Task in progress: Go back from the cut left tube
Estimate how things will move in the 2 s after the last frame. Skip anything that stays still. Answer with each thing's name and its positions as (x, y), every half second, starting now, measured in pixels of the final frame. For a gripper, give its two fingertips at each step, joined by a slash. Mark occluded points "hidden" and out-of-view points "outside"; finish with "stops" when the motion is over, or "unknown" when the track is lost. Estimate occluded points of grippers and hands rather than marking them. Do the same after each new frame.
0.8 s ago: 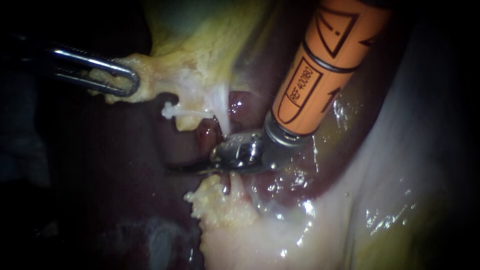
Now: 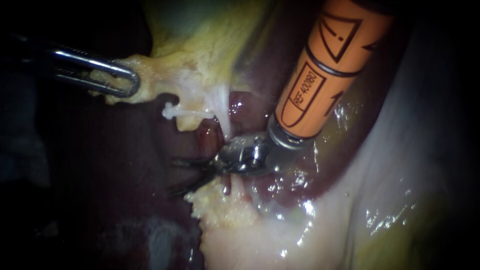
yellow-green gallbladder with fatty neck: (195, 52) (195, 52) (195, 52) (206, 51) (214, 49)
white surgical clip: (187, 112) (187, 112) (187, 112) (204, 119) (217, 124)
left gripper: (139, 80)/(137, 87) (138, 80)/(135, 86) (138, 79)/(135, 86) (168, 86)/(164, 94) (190, 92)/(185, 99)
right gripper: (170, 161)/(169, 196) (209, 160)/(214, 199) (270, 138)/(276, 182) (283, 132)/(289, 178) (283, 133)/(289, 178)

